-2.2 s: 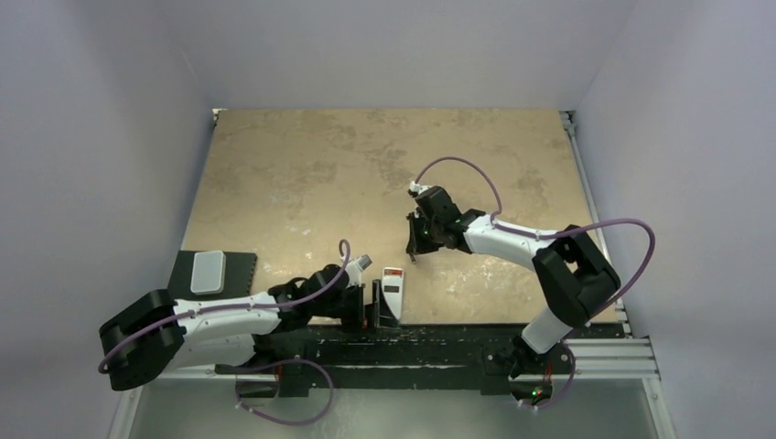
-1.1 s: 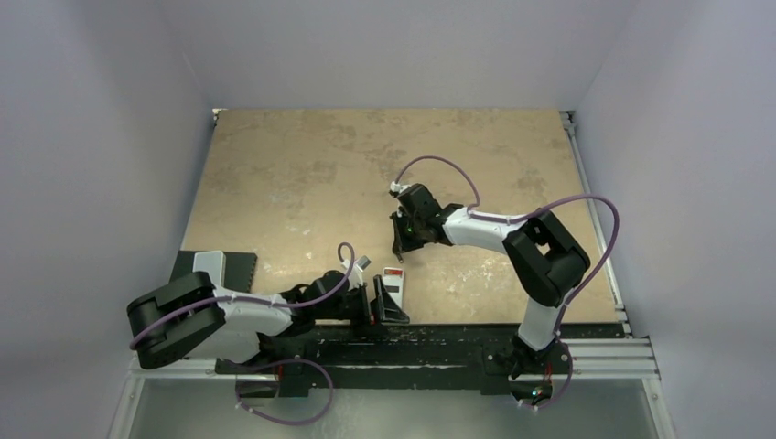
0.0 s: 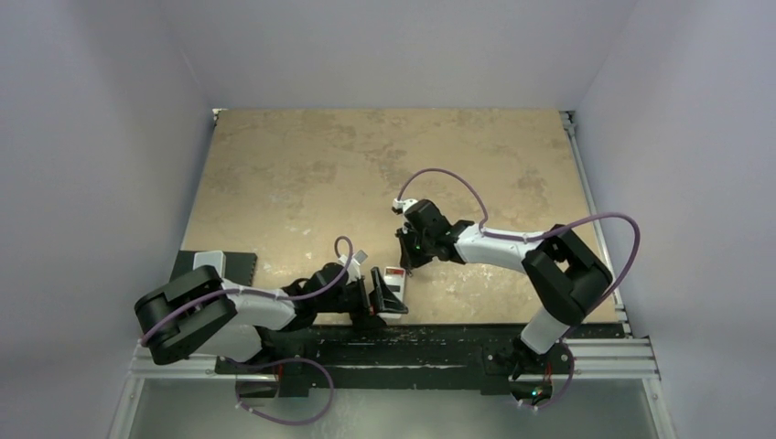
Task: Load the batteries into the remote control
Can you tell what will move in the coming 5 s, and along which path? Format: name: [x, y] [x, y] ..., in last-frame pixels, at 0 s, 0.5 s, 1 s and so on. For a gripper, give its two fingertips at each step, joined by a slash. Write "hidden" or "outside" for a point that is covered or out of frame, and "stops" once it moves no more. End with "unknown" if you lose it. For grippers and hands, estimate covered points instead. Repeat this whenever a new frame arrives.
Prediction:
white remote control: [393, 292] [393, 290] [395, 281] stops
small battery: [395, 272] [398, 269] [407, 266] hidden [411, 266] stops
robot's left gripper: [387, 321]/[407, 308] [385, 316]/[405, 302] [380, 299]/[401, 285] [372, 291]/[393, 278] [368, 292]/[391, 280] [368, 293]/[391, 282] [368, 293]/[391, 282] [368, 293]/[391, 283] [368, 293]/[391, 283] [368, 292]/[390, 282] [373, 313]/[396, 307]
robot's right gripper: [403, 264]/[403, 264] [407, 264]/[407, 264] [408, 264]/[408, 264] [405, 259]/[405, 258] [401, 254]/[401, 254] [403, 252]/[404, 251] [401, 251]/[404, 249] [402, 253]/[405, 250] [402, 256]/[409, 252] [398, 246]/[408, 241] [396, 237]/[403, 234]

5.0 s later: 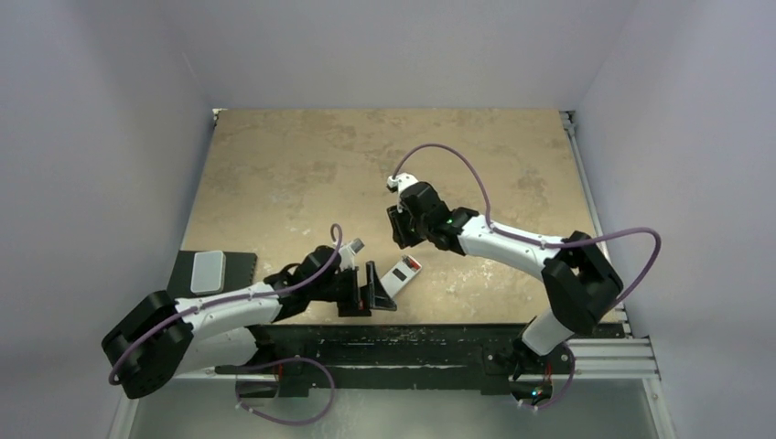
small battery: [413, 263] [413, 263] [414, 263] [415, 265] [422, 282] [422, 289] [416, 290] stops
small battery: [411, 264] [411, 264] [411, 264] [413, 266] [420, 280] [419, 286] stops
robot's left gripper: [372, 311]/[395, 305] [388, 320]/[407, 317] [399, 314]/[415, 311] [403, 306]/[419, 303] [388, 288]/[405, 282] [390, 280]/[407, 276] [399, 271]/[416, 268] [386, 280]/[403, 277] [392, 289]/[400, 287] [393, 289]/[400, 288] [398, 292]/[403, 291]
robot's right gripper: [395, 237]/[403, 233] [401, 236]/[401, 236] [402, 242]/[402, 242] [406, 249]/[406, 249] [419, 260]/[419, 260] [427, 265]/[427, 265] [429, 267]/[434, 266] [424, 274]/[429, 273] [423, 279]/[429, 278] [421, 281]/[427, 280] [421, 283]/[424, 282]

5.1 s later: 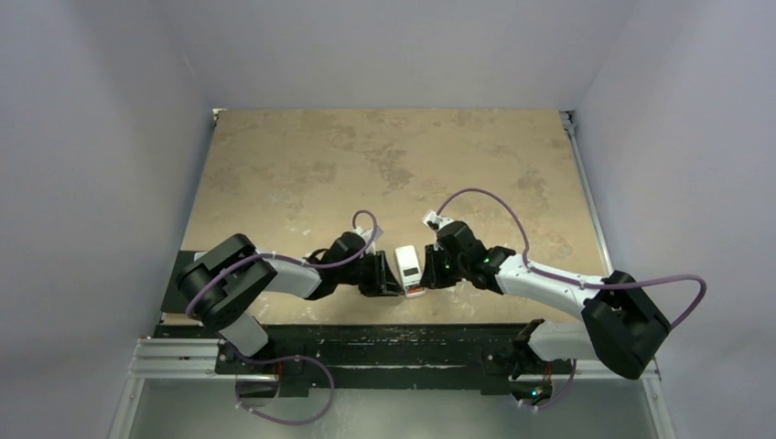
robot's left gripper: [399, 292]/[404, 291] [402, 292]/[405, 291] [403, 292]/[406, 291] [404, 292]/[406, 292] [404, 292]/[407, 292] [404, 292]/[407, 291] [402, 292]/[406, 292] [393, 276]/[407, 276] [363, 259]/[391, 263] [343, 250]/[375, 258] [343, 256]/[374, 266]
robot's right gripper: [421, 283]/[424, 282] [420, 284]/[423, 284] [420, 284]/[422, 283] [419, 283]/[421, 282] [419, 284]/[420, 283] [418, 283]/[421, 282] [417, 276]/[425, 274] [425, 249]/[442, 245] [419, 227]/[443, 224] [413, 214]/[433, 216] [418, 205]/[430, 209]

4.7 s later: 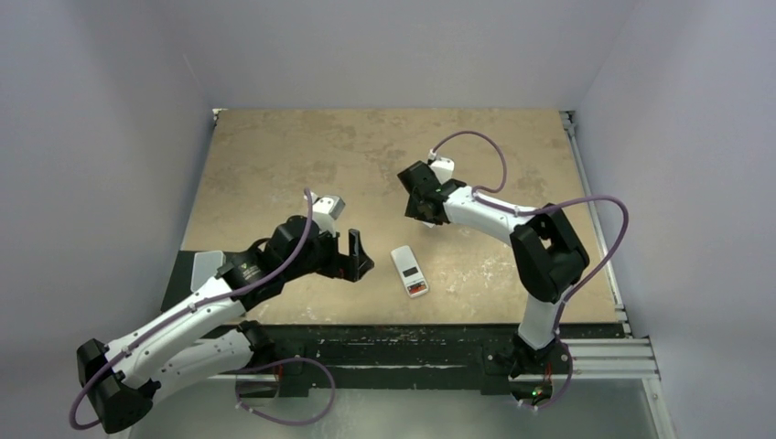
white battery cover: [430, 219] [430, 219] [430, 219] [431, 220] [432, 221] [433, 226] [423, 229] [411, 232] [398, 237] [384, 247] [377, 250]
robot's left gripper: [342, 254]/[372, 263] [346, 257]/[375, 268] [348, 258]/[377, 269] [348, 257]/[377, 269] [347, 257]/[377, 268] [342, 254]/[373, 265] [357, 255]/[383, 263] [381, 251]/[393, 254] [387, 238]/[379, 243] [380, 243]/[365, 249] [376, 246]/[364, 250]
robot's right gripper: [416, 211]/[432, 215] [421, 208]/[433, 212] [424, 214]/[433, 217] [427, 213]/[430, 214] [428, 215]/[428, 215] [428, 220]/[428, 220] [413, 230]/[413, 230] [402, 233]/[402, 233] [404, 238]/[404, 238] [387, 254]/[387, 254] [387, 250]/[387, 250]

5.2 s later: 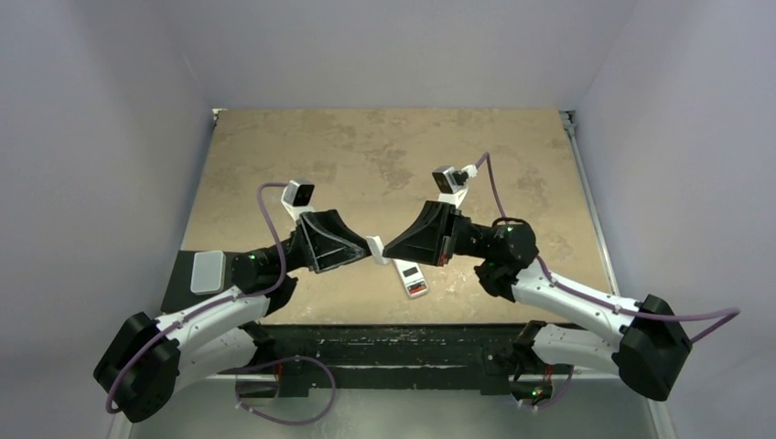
white battery cover: [376, 250] [374, 249] [373, 249] [370, 251] [377, 256] [390, 266] [389, 279] stops
robot's left gripper: [377, 246]/[365, 249] [373, 247]/[368, 249] [371, 247]/[369, 248] [366, 249]/[365, 250] [375, 254]/[374, 255] [389, 265]/[389, 265] [385, 279]/[385, 279] stops
robot's right gripper: [384, 250]/[384, 250] [382, 249]/[382, 249] [382, 247]/[381, 246] [388, 253]/[382, 248] [403, 247]/[409, 232] [414, 273]/[421, 248] [417, 287]/[421, 254] [404, 301]/[408, 263] [391, 305]/[397, 266] [392, 298]/[400, 262] [393, 294]/[398, 267]

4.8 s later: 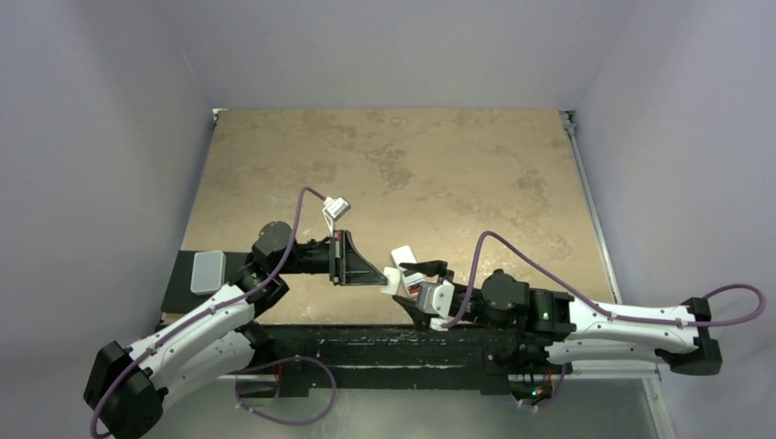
white battery cover: [390, 280] [390, 280] [393, 279] [395, 279] [404, 287] [413, 294] [413, 292] hidden hidden hidden hidden
robot's left gripper: [387, 279]/[387, 279] [387, 279]/[387, 279] [385, 282]/[387, 282] [372, 270]/[384, 272] [358, 269]/[373, 274] [353, 267]/[368, 276] [354, 269]/[368, 279] stops
robot's right gripper: [392, 296]/[399, 265] [393, 293]/[398, 268] [396, 291]/[403, 267] [391, 288]/[404, 269] [400, 302]/[415, 289] [415, 297]/[432, 288] [417, 301]/[433, 292] [411, 296]/[428, 288] stops

